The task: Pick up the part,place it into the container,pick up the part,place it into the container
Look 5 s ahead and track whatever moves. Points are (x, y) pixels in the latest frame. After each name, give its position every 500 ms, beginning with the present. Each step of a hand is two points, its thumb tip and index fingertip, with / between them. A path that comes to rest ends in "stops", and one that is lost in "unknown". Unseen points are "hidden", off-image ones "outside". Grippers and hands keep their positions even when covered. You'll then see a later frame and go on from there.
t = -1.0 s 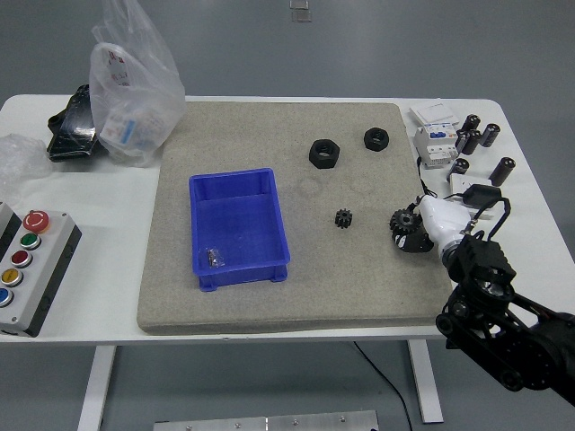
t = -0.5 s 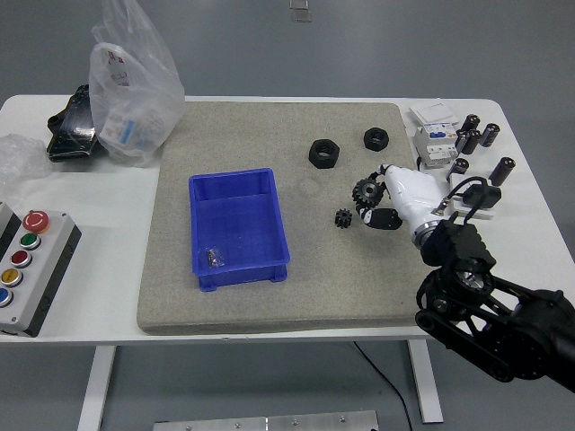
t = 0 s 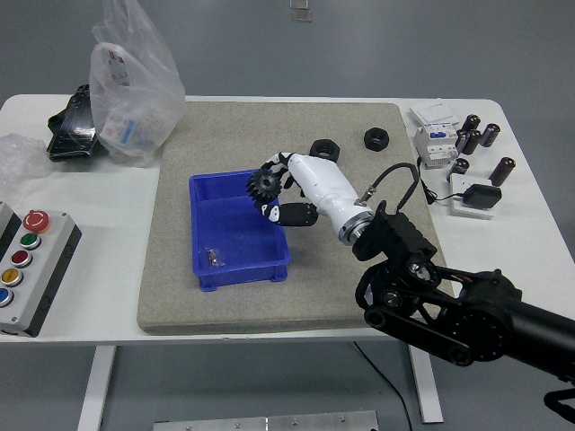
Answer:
large black gear: (263, 186) (248, 219) (249, 217) (222, 217) (211, 216) stops
small black gear: hidden hidden hidden (343, 218) (343, 218) (343, 218) (342, 220) (321, 200) (272, 205) (255, 252) (234, 258)
white and black robot hand: (264, 207)/(265, 167) (250, 239)/(242, 202) (252, 237)/(242, 200) (269, 211)/(262, 169) (308, 209)/(308, 168) (331, 224)/(335, 191) (337, 230)/(337, 207) (320, 210)/(317, 189) (272, 217)/(265, 195) (248, 232)/(234, 209) (271, 183)/(270, 156)

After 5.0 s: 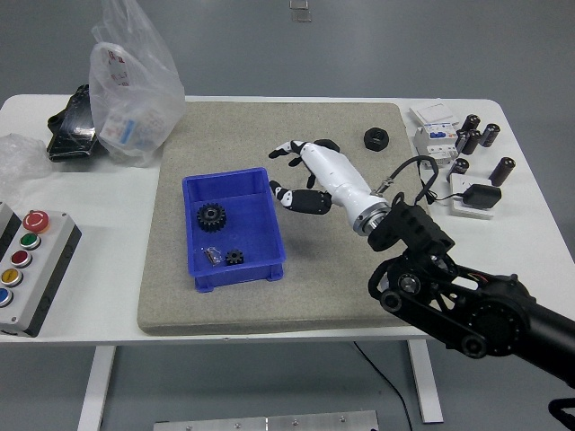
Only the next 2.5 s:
white and black robot hand: (271, 183)/(270, 156) (367, 158)/(372, 136) (406, 205)/(408, 171) (417, 205)/(416, 171) (430, 199)/(429, 166) (442, 195)/(439, 162)

